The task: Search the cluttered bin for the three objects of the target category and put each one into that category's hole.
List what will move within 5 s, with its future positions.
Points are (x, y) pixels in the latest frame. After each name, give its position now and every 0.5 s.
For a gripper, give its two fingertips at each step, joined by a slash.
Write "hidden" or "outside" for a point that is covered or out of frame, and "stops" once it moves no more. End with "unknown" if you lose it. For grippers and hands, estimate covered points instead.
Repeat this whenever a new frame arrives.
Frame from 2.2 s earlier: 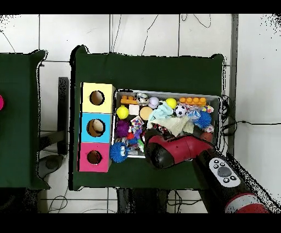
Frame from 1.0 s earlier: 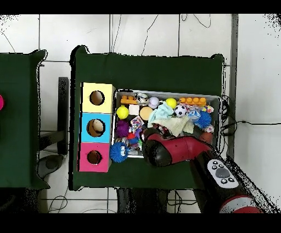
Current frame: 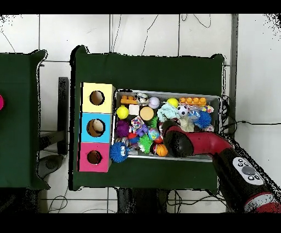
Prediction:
light blue cloth: (169, 113) (172, 113) (176, 114) (181, 114) stops
pale yellow cloth: (185, 127) (189, 127) hidden hidden hidden hidden hidden (193, 128) (193, 128) hidden (191, 126)
green spiky ball: (158, 124) (160, 126) (162, 126) (163, 127) (162, 127) stops
gripper: (161, 119)/(168, 117) (167, 120)/(175, 117) (174, 118)/(182, 114) (180, 119)/(187, 115) (187, 120)/(195, 117) (188, 117)/(197, 113) (170, 110)/(179, 106) (156, 96)/(165, 92) (161, 94)/(170, 90) (173, 104)/(181, 100) (163, 110)/(170, 106)

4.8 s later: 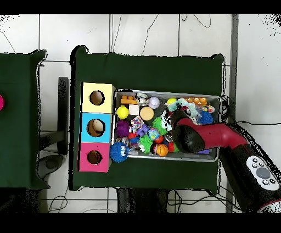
light blue cloth: (179, 113) (179, 113) (177, 114) (178, 117) (183, 121) (183, 121) (180, 119) (179, 118) (179, 119) (178, 121) (178, 122)
pale yellow cloth: (192, 126) (189, 126) (189, 127) (194, 129) (199, 131) hidden hidden hidden hidden (198, 131) (198, 131)
yellow ball: (172, 103) (171, 103) (169, 103) (169, 103) (169, 104) (167, 104) stops
globe ball: (154, 134) (154, 134) (153, 134) (157, 129) (158, 119) stops
green spiky ball: (160, 126) (161, 127) (163, 129) (167, 130) (167, 128) (167, 127) stops
gripper: (169, 107)/(177, 104) (156, 117)/(163, 113) (162, 121)/(169, 117) (168, 123)/(175, 119) (178, 122)/(185, 119) (182, 118)/(190, 115) (179, 113)/(188, 110) (178, 113)/(187, 110) (179, 116)/(187, 113) (178, 127)/(184, 124) (181, 128)/(181, 128)

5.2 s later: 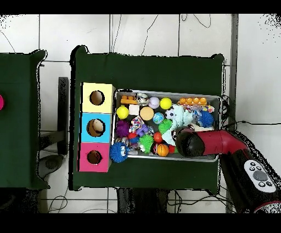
light blue cloth: (178, 123) (176, 120) (164, 118) (153, 119) (148, 122) (149, 120) stops
gripper: (181, 128)/(181, 128) (179, 123)/(179, 123) (169, 118)/(169, 118) (155, 123)/(155, 123) (152, 124)/(152, 124) (150, 132)/(159, 129) (154, 132)/(162, 129) (165, 124)/(174, 121) (168, 114)/(177, 112) (169, 110)/(178, 107) (174, 111)/(182, 109)

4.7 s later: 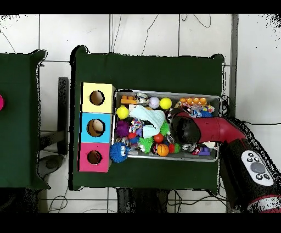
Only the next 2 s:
gripper: (173, 110)/(181, 107) (177, 109)/(185, 106) stops

